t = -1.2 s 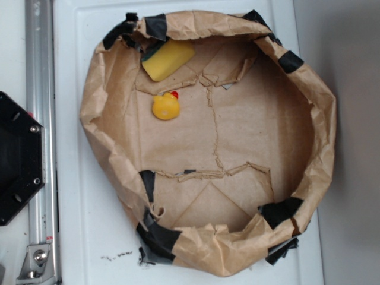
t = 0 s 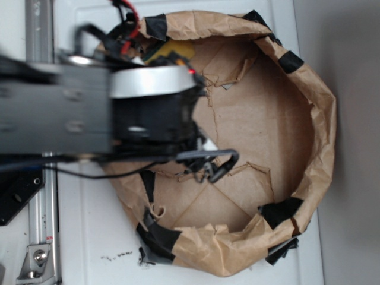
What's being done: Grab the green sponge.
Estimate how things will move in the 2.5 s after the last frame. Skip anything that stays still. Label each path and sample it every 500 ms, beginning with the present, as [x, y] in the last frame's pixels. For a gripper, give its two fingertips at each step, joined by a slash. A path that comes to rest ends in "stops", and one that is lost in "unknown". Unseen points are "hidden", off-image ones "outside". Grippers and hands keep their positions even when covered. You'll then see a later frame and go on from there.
yellow and green sponge: [167, 59] hidden hidden hidden [172, 66] [166, 71]
black robot gripper: [148, 77]/[196, 145] [163, 55]/[204, 108] [163, 43]/[198, 90] [162, 45]/[192, 88] [159, 50]/[186, 89] [153, 56]/[179, 87]

